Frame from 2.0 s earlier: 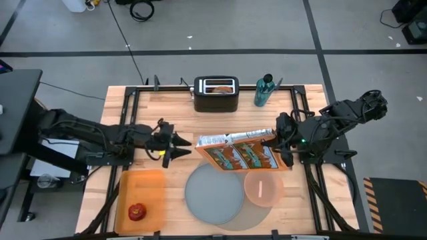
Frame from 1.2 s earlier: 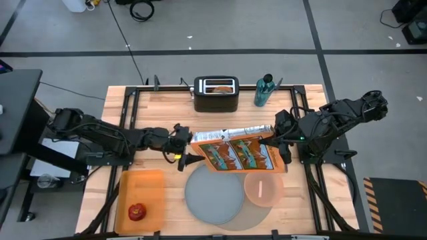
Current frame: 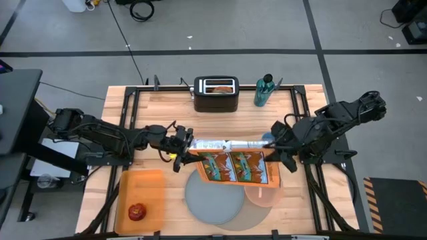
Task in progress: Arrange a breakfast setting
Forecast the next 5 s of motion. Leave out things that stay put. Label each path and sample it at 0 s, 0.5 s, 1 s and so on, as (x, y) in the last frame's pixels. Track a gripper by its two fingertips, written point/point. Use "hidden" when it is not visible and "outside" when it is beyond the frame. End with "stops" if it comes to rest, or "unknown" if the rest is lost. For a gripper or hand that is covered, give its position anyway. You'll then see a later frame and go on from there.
robot's left gripper: (208, 150)/(205, 158) (207, 152)/(205, 161) (207, 152)/(206, 160) (207, 148)/(205, 156) (209, 149)/(208, 157) (211, 148)/(210, 156) (210, 149)/(209, 157) (210, 150)/(210, 157) (214, 151)/(213, 159) (215, 149)/(214, 157) (217, 148)/(216, 155)
robot's right gripper: (265, 162)/(265, 160) (277, 171)/(278, 165) (285, 174)/(285, 169) (294, 168)/(295, 164) (294, 165)/(294, 160) (294, 164)/(294, 159) (293, 163)/(293, 158) (292, 162)/(292, 157) (292, 162)/(292, 157) (297, 156)/(297, 151) (297, 154)/(297, 150)

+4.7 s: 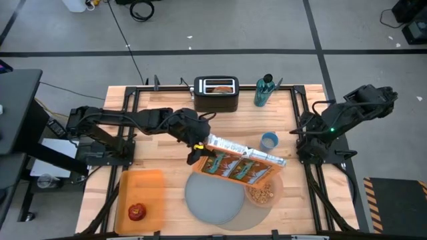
robot's left gripper: (216, 147)/(215, 155) (217, 146)/(216, 154) (218, 146)/(217, 154) (218, 147)/(217, 154) (218, 146)/(217, 154) (217, 146)/(217, 154) (217, 146)/(217, 154) (214, 148)/(213, 156) (208, 150)/(208, 158) (203, 152)/(201, 164) (207, 134)/(208, 147)
robot's right gripper: (297, 154)/(297, 149) (297, 154)/(297, 150) (298, 154)/(298, 149) (298, 154)/(298, 149) (298, 163)/(298, 158) (286, 162)/(287, 156) (278, 163)/(278, 157) (275, 160)/(275, 156) (269, 159)/(269, 158) (266, 163)/(266, 162) (264, 156)/(264, 156)

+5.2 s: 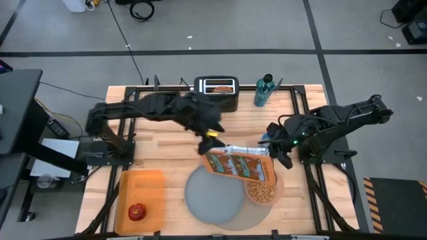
orange cereal box: (238, 165) (232, 164) (228, 161) (234, 156) (239, 147) (237, 137) (216, 124) (196, 111) (176, 102) (156, 94) (142, 90)
robot's left gripper: (224, 132)/(226, 145) (232, 148)/(230, 161) (233, 149)/(232, 155) (232, 150)/(232, 150) (232, 137)/(232, 137) (240, 134)/(240, 134) (218, 118)/(218, 118) (187, 107)/(187, 107) (155, 96)/(156, 97) (139, 93)/(139, 93) (140, 97)/(140, 97)
robot's right gripper: (261, 158)/(261, 158) (259, 154)/(259, 154) (257, 150)/(257, 150) (265, 142)/(263, 136) (289, 111)/(288, 105) (290, 103)/(290, 97) (283, 102)/(284, 96) (281, 106)/(281, 100) (278, 108)/(279, 101) (270, 112)/(271, 104) (268, 111)/(269, 104)

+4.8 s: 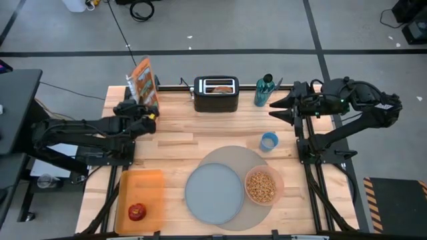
orange cereal box: (143, 90) (140, 89) (137, 89) (134, 88) stops
robot's left gripper: (142, 97)/(142, 97) (135, 96)/(135, 96) (133, 100)/(133, 100) (132, 101)/(137, 101) (129, 91)/(139, 92) (114, 78)/(126, 78) (117, 60)/(126, 62) (130, 58)/(126, 65) (173, 73)/(173, 79) (173, 76)/(174, 82) (173, 77)/(174, 84)
robot's right gripper: (269, 113)/(269, 106) (267, 111)/(268, 104) (265, 110)/(266, 104) (260, 113)/(261, 108) (260, 113)/(261, 108) (260, 114)/(261, 107) (260, 115)/(261, 108) (261, 116)/(261, 110) stops

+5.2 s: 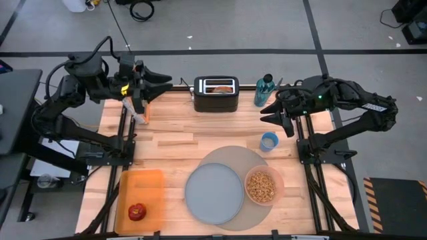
robot's left gripper: (173, 78)/(174, 85) (171, 116)/(173, 121) (204, 116)/(207, 122) (210, 133)/(213, 140) (192, 142)/(194, 149) (182, 138)/(184, 143) (177, 139)/(179, 144) stops
robot's right gripper: (260, 119)/(260, 113) (260, 119)/(260, 113) (259, 118)/(259, 112) (233, 113)/(234, 107) (224, 99)/(225, 94) (217, 89)/(218, 84) (222, 90)/(223, 84) (220, 90)/(221, 85) (223, 91)/(224, 86) stops

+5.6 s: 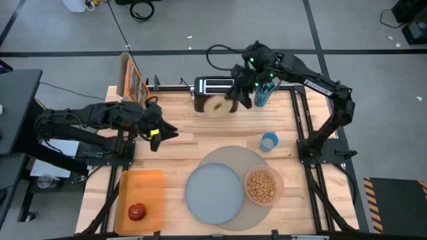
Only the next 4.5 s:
bagel half: (218, 106) (224, 164) (225, 188) (227, 192) (229, 195) stops
robot's left gripper: (178, 129)/(179, 134) (177, 118)/(178, 122) (176, 120)/(178, 124) (176, 123)/(177, 127) (175, 126)/(176, 130) (158, 155)/(159, 158) (138, 195)/(140, 200) (138, 211)/(139, 218) (134, 209)/(134, 217) (134, 209)/(134, 217)
robot's right gripper: (225, 98)/(225, 96) (227, 154)/(226, 151) (228, 178)/(227, 177) (228, 188)/(227, 186) (232, 189)/(231, 186) (228, 166)/(227, 160) (233, 130)/(234, 124) stops

